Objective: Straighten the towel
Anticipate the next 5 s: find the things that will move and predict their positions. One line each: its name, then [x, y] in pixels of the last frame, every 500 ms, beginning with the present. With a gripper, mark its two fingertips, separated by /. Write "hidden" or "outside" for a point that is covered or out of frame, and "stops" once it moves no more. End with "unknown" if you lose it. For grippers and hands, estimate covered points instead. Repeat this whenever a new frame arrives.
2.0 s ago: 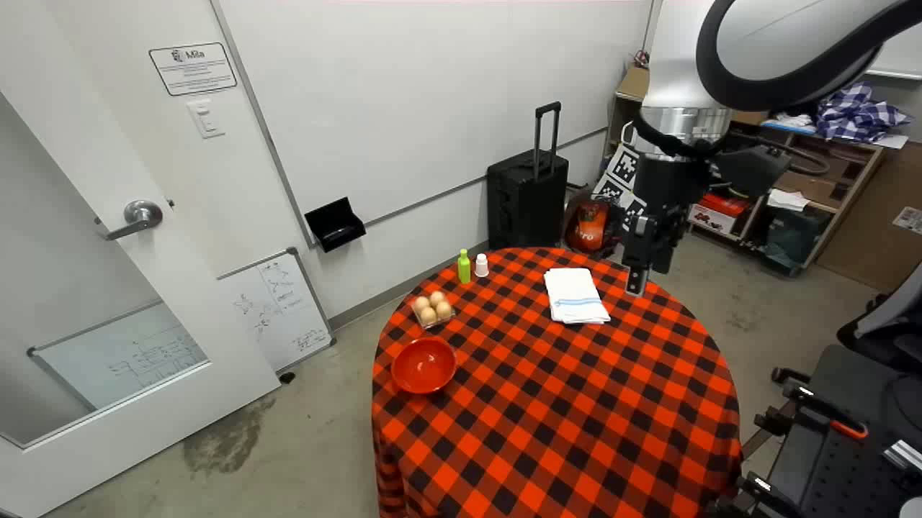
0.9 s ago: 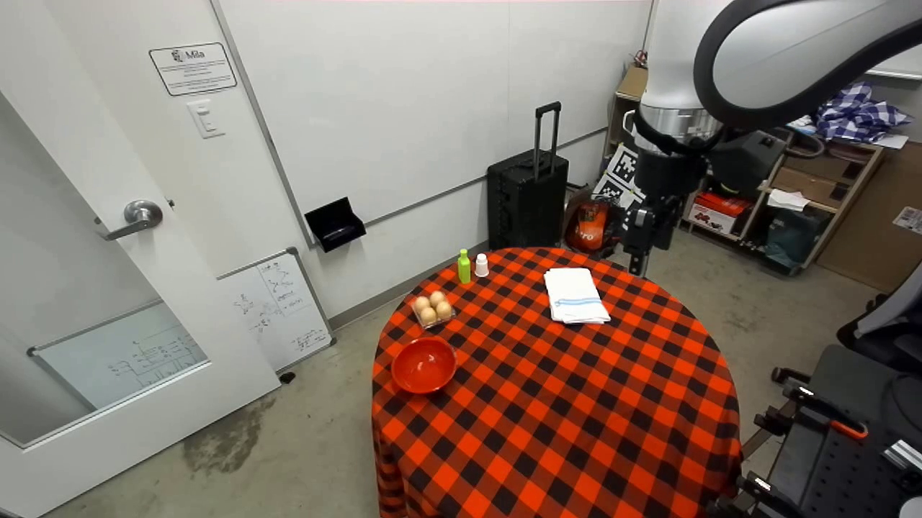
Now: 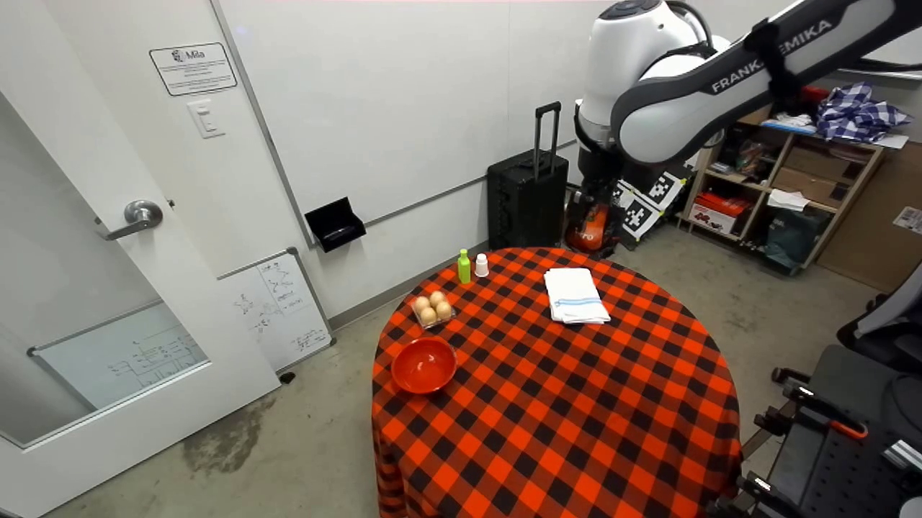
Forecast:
gripper: [603, 202]/[579, 228] [602, 224]/[584, 252] [604, 253]/[591, 281] [602, 268]/[592, 294] [591, 288]/[583, 312] [582, 301]/[577, 325] [574, 286]/[570, 310] [581, 312]/[579, 337] [580, 317]/[579, 331] stops

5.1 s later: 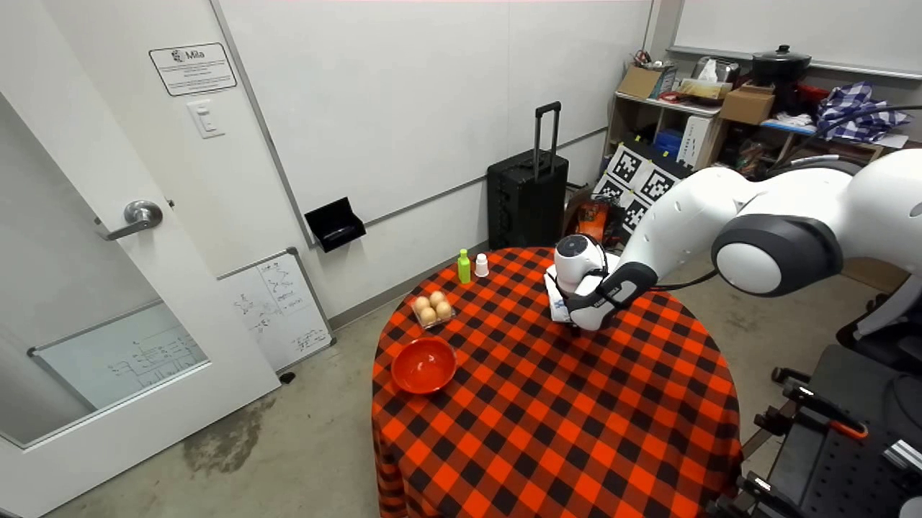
gripper: [580, 316]/[579, 327] [580, 321]/[580, 321] [581, 315]/[579, 329] [582, 308]/[577, 333] [577, 282]/[572, 301] [574, 286]/[573, 290] [577, 294]/[576, 298] [582, 290]/[578, 308] [582, 301]/[580, 312] [581, 311]/[581, 312] [573, 277]/[573, 278]

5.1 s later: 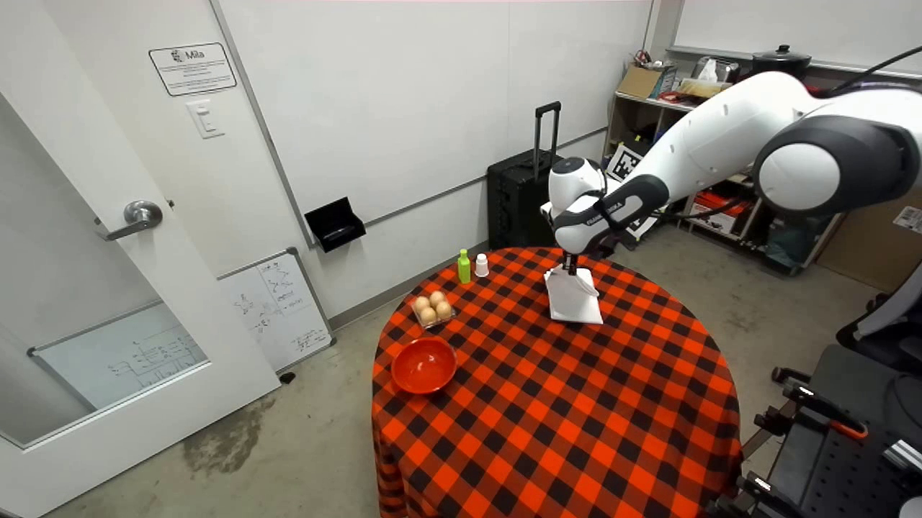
white towel with blue stripes: [573, 294] [586, 274] [608, 256] [610, 271] [611, 285] [608, 301] [595, 324] [583, 352] [578, 372] [574, 388] [571, 404]
gripper: [573, 270]/[573, 271] [593, 229]/[593, 230] [640, 183]/[640, 184] [666, 178]/[666, 179] [649, 228]/[649, 228] [628, 271]/[628, 272] [610, 316]/[610, 317] [603, 372]/[603, 373] [590, 420]/[590, 421] [569, 463]/[569, 465] [554, 473]/[553, 474]

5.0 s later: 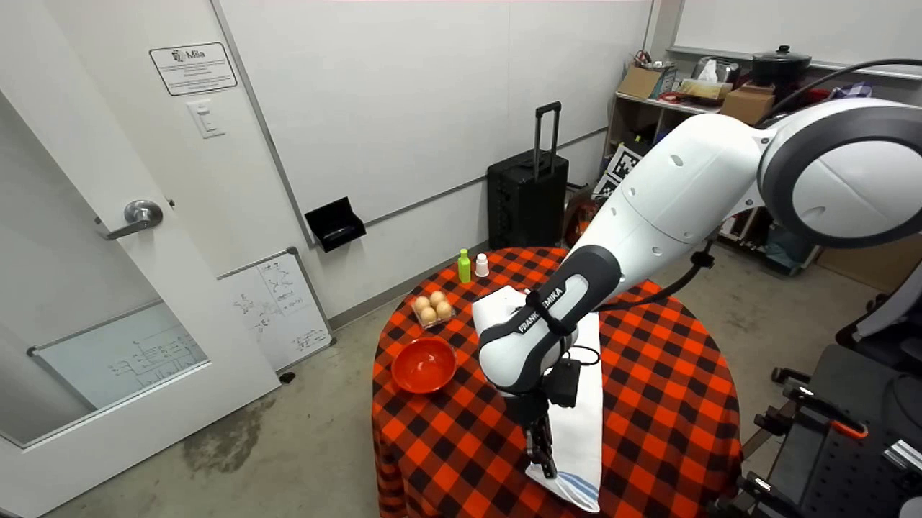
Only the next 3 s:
gripper: [554, 473]/[553, 474] [543, 469]/[541, 477] [548, 474]/[547, 475] [535, 399]/[534, 402] [570, 349]/[569, 352] [618, 301]/[614, 321] [649, 259]/[646, 285]

